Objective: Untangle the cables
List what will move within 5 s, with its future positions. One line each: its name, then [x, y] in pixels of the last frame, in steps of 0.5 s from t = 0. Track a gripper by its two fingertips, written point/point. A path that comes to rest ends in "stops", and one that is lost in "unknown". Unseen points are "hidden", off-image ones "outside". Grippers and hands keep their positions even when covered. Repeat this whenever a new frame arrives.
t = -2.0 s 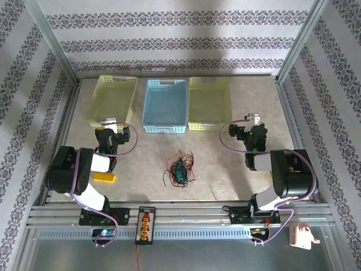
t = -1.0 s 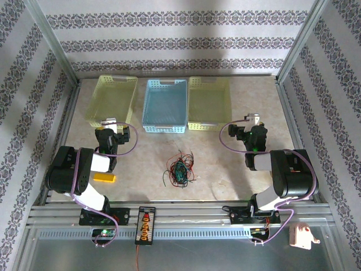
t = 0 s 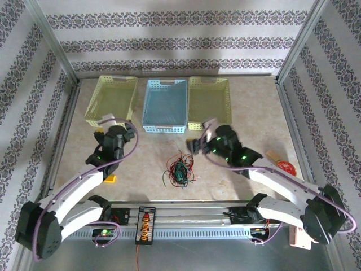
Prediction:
red cable: [180, 165] [180, 165] [180, 163] [183, 158] [192, 150] [201, 142] [209, 129] [225, 108] [221, 95] [209, 111] [207, 111]
red cable: [182, 168] [182, 168] [182, 168] [185, 165] [195, 159] [205, 152] [205, 152] [205, 151] [197, 146] stops
red cable: [183, 171] [183, 171] [182, 171] [184, 168] [194, 161] [204, 155] [203, 154] [202, 153] [195, 150] stops
black cable: [181, 170] [181, 170] [180, 170] [183, 166] [193, 159] [203, 151] [202, 151] [200, 148] [191, 147] stops
black cable: [180, 173] [180, 173] [180, 173] [183, 169] [193, 161] [202, 152] [201, 152] [198, 150] [188, 151] stops
black cable: [179, 174] [179, 174] [178, 174] [182, 170] [193, 162] [204, 154] [203, 153] [201, 152] [190, 151] stops
green cable: [180, 172] [180, 172] [179, 171] [183, 168] [192, 160] [202, 151] [202, 151] [200, 150] [190, 150] stops
robot's left gripper: [104, 128]/[125, 122] [131, 145]/[151, 138] [131, 149]/[150, 141] [154, 156]/[172, 158] [168, 155]/[184, 159] [185, 141]/[200, 143] [184, 145]/[195, 146] [181, 144]/[194, 146] [167, 149]/[182, 150] [165, 147]/[182, 147] [167, 145]/[184, 147]
robot's right gripper: [189, 138]/[206, 131] [180, 161]/[194, 151] [176, 153]/[179, 150] [186, 138]/[186, 138] [202, 127]/[202, 127] [202, 130]/[202, 130] [213, 122]/[213, 122] [244, 94]/[244, 94] [232, 80]/[232, 80] [216, 95]/[223, 99] [200, 119]/[206, 119]

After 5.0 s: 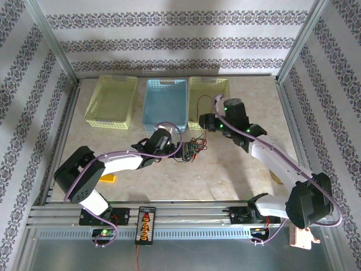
red cable: [197, 146] [196, 146] [196, 146] [195, 147] [195, 147] [196, 146] [206, 134] [224, 114] [224, 102] [216, 102] [211, 105]
robot's left gripper: [167, 145]/[184, 147] [168, 148]/[184, 150] [169, 148]/[184, 150] [174, 149]/[183, 150] [176, 149]/[183, 150] [180, 148]/[180, 148] [178, 148]/[178, 148] [178, 148]/[178, 148] [177, 149]/[177, 149] stops
robot's right gripper: [201, 118]/[207, 118] [191, 143]/[195, 143] [190, 145]/[193, 145] [191, 144]/[195, 144] [188, 143]/[191, 143] [193, 138]/[193, 138] [210, 119]/[210, 119] [233, 103]/[233, 103] [240, 82]/[240, 82] [221, 83]/[221, 83] [209, 102]/[219, 105]

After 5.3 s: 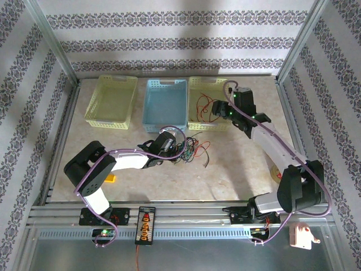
red cable: [199, 150] [199, 150] [199, 150] [200, 150] [200, 150] [218, 137] [214, 125] [210, 114] [206, 105] [206, 106] [205, 108]
robot's right gripper: [215, 106]/[226, 108] [201, 133]/[210, 134] [203, 145]/[210, 145] [210, 144]/[216, 146] [209, 150]/[211, 151] [236, 134]/[236, 134] [271, 121]/[271, 121] [252, 88]/[252, 88] [220, 95]/[220, 95] [230, 95]/[230, 95] [214, 98]/[221, 99]

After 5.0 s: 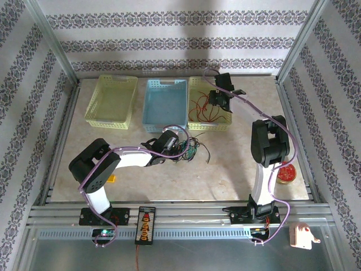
black cable: [188, 145] [188, 146] [188, 148] [187, 148] [187, 148] [187, 148] [190, 146] [196, 139] [211, 129] [213, 108] [183, 92]
black cable: [194, 151] [193, 152] [193, 153] [192, 154] [192, 154] [192, 154] [193, 153] [194, 153] [195, 153] [194, 156] [190, 158]
green cable: [187, 150] [186, 151] [185, 153] [184, 154] [184, 154] [184, 154] [185, 153] [185, 153] [186, 153] [184, 156] [179, 158]
robot's left gripper: [177, 150]/[177, 150] [177, 150]/[177, 150] [176, 153]/[176, 153] [176, 153]/[176, 153] [176, 153]/[176, 153] [176, 153]/[176, 153] [176, 153]/[176, 153] [176, 153]/[176, 153] [176, 153]/[177, 153] [176, 154]/[176, 154] [170, 157]/[170, 157]
robot's right gripper: [214, 98]/[221, 99] [219, 101]/[230, 103] [194, 146]/[202, 146] [195, 148]/[198, 148] [197, 146]/[197, 146] [194, 149]/[197, 149] [191, 145]/[196, 144] [199, 134]/[199, 134] [228, 113]/[228, 113] [251, 93]/[251, 93] [200, 79]/[200, 79]

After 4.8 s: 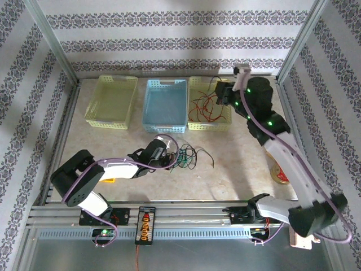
black cable: [206, 92] [173, 97] [166, 104] [166, 109] stops
black cable: [183, 155] [178, 153] [176, 152] [176, 152] [178, 151] [178, 151] [178, 151] [178, 151] [182, 150] [191, 145] [201, 141]
green cable: [181, 158] [175, 156] [173, 155] [174, 155] [177, 154] [177, 154] [177, 154] [177, 154] [180, 153] [188, 149] [195, 145]
robot's left gripper: [172, 158]/[172, 158] [165, 156]/[166, 156] [163, 155]/[164, 155] [164, 156]/[165, 156] [166, 155]/[167, 155] [166, 155]/[167, 155] [166, 155]/[167, 155] [166, 155]/[167, 155] [166, 155]/[168, 155] [173, 148]/[174, 149] [167, 154]/[172, 155]
robot's right gripper: [217, 83]/[217, 83] [179, 85]/[179, 85] [175, 97]/[183, 98] [187, 137]/[195, 135] [186, 156]/[193, 154] [185, 150]/[190, 149] [191, 145]/[191, 145] [187, 149]/[191, 148] [187, 148]/[187, 148] [203, 136]/[203, 136] [221, 131]/[221, 131]

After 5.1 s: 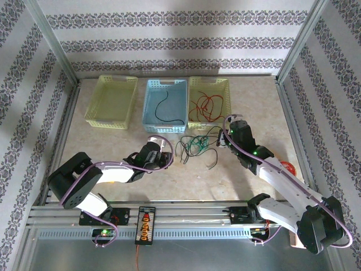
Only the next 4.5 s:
black cable: [202, 140] [210, 139] [217, 137] [225, 136] [246, 134] [234, 128] [198, 119] [169, 111] stops
black cable: [196, 152] [194, 155] [193, 158] [191, 161] [183, 166] [180, 168] [178, 167] stops
green cable: [197, 144] [199, 143] [201, 141] [204, 140] [194, 147] [189, 150] stops
robot's left gripper: [167, 155]/[172, 156] [186, 142]/[195, 146] [180, 146]/[189, 148] [182, 145]/[183, 145] [172, 153]/[172, 153] [168, 155]/[171, 155] [156, 148]/[168, 148] [145, 145]/[158, 144] [152, 156]/[159, 156] [154, 162]/[160, 162]
robot's right gripper: [221, 132]/[221, 132] [219, 132]/[219, 132] [222, 131]/[222, 131] [247, 129]/[247, 129] [273, 130]/[273, 130] [252, 108]/[252, 108] [190, 94]/[190, 94] [176, 93]/[185, 94] [191, 122]/[201, 121] [196, 128]/[206, 127]

